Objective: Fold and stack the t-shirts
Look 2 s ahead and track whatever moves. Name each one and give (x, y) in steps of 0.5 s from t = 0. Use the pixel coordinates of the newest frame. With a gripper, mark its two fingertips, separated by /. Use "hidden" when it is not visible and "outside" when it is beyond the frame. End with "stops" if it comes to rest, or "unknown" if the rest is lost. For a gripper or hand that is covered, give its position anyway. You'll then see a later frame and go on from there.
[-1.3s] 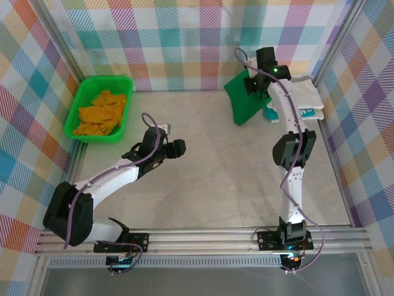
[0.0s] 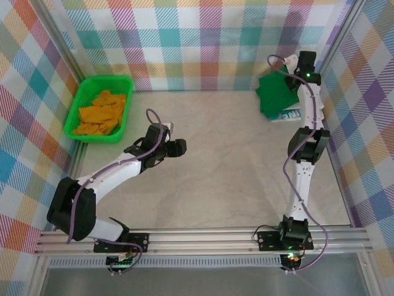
green t-shirt: (279, 92) (285, 92) (289, 93) stops
robot's left gripper: (169, 145)/(183, 145) (166, 140)/(182, 140) (135, 139)/(157, 133) (112, 155)/(134, 149) (124, 151)/(145, 149)
robot's right gripper: (296, 78)/(297, 77) (303, 85)/(323, 76) (286, 92)/(309, 90) (261, 156)/(282, 158) (259, 145)/(280, 145)

